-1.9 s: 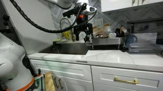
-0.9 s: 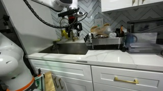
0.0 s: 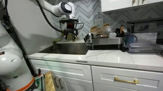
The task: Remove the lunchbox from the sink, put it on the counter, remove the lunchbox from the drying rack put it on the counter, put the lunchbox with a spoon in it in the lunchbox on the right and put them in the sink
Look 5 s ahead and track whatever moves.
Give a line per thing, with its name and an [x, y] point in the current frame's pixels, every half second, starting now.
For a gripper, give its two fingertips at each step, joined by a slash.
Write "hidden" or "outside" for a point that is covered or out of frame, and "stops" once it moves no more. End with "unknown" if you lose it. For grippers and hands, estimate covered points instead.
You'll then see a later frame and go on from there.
gripper: [75, 40]/[67, 40] [74, 40]/[67, 40] [76, 45]/[70, 45] [78, 46]/[72, 46] [78, 50]/[72, 50] [78, 53]/[72, 53] [78, 53]/[73, 53] [80, 54]/[75, 54] [82, 55]/[77, 56] [81, 56]/[79, 56] [80, 55]/[79, 55]

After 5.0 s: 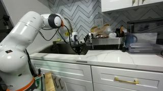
small clear lunchbox: hidden hidden [72, 47] [72, 47] [69, 44] [68, 43] [68, 43] [71, 45] [72, 48] [73, 49] [77, 51]
green spoon: hidden hidden [73, 48] [73, 48] [71, 46] [70, 45] [70, 45] [72, 47] [74, 50] [75, 51] [78, 53]
gripper: [80, 55]/[79, 55] [78, 51]/[77, 51] [77, 44]/[76, 44] [76, 43]/[76, 43] [75, 41]/[74, 41] [73, 39]/[73, 40] [73, 39]/[73, 40] [77, 41]/[76, 41] [78, 44]/[78, 44] [79, 44]/[78, 45] [83, 46]/[82, 46]

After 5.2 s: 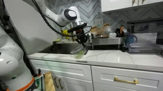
small clear lunchbox: [79, 52] [81, 53] [83, 54] stops
wide clear lunchbox: [102, 31] [102, 31] [102, 31] [102, 31] [102, 31] [102, 31] [102, 31] [102, 31] [101, 31] [101, 31] [99, 28]
gripper: [85, 47]/[84, 47] [88, 49]/[87, 49] [91, 48]/[86, 49] [92, 44]/[84, 46] [93, 40]/[85, 43] [93, 28]/[86, 31] [96, 26]/[91, 27] [99, 27]/[96, 27] [100, 30]/[98, 29] [98, 29]/[97, 29] [97, 24]/[97, 25]

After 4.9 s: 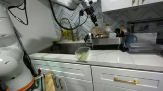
wide clear lunchbox: [100, 30] [99, 25] [100, 23] [101, 27] [102, 32] [103, 38] [101, 44] [103, 50] [104, 53] stops
gripper: [97, 26]/[97, 26] [97, 21]/[97, 21] [99, 19]/[99, 19] [103, 19]/[103, 19] [105, 25]/[105, 25] [105, 36]/[103, 35] [103, 44]/[102, 43] [106, 49]/[105, 48] [106, 54]/[105, 52] [106, 54]/[104, 49] [97, 50]/[93, 45]

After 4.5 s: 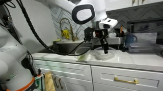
small clear lunchbox: [83, 54] [83, 54] [83, 54] [83, 54] [82, 53] [81, 52] [82, 51] [85, 48] [88, 46] [92, 44] [98, 44]
green spoon: [83, 56] [83, 56] [83, 56] [83, 56] [82, 55] [81, 55] [82, 53] [85, 51] [88, 48] [92, 46] [97, 47]
gripper: [106, 53]/[104, 49] [97, 50]/[93, 45] [93, 49]/[88, 45] [92, 50]/[85, 47] [89, 54]/[84, 51] [86, 54]/[85, 54] [86, 49]/[86, 49] [90, 42]/[90, 42] [94, 42]/[93, 42] [98, 43]/[97, 43] [103, 45]/[102, 45]

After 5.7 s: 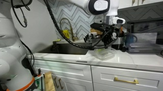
small clear lunchbox: [102, 47] [103, 49] [104, 51] [104, 52] [104, 52] [101, 51] [92, 45] [83, 40] [75, 35] [71, 32] [71, 32]
green spoon: [102, 50] [103, 51] [105, 53] [105, 54] [105, 54] [102, 53] [94, 47] [85, 42] [77, 36] [73, 34] [73, 34]
wide clear lunchbox: [105, 53] [105, 53] [104, 54] [104, 53] [103, 53] [100, 52] [92, 46] [83, 41] [75, 35] [71, 33] [71, 33]
gripper: [106, 49]/[106, 48] [107, 50]/[106, 50] [111, 51]/[105, 47] [114, 55]/[105, 49] [111, 57]/[106, 54] [108, 56]/[108, 55] [106, 54]/[105, 53] [95, 45]/[94, 45] [83, 34]/[82, 34] [78, 32]/[78, 32] [79, 32]/[78, 32]

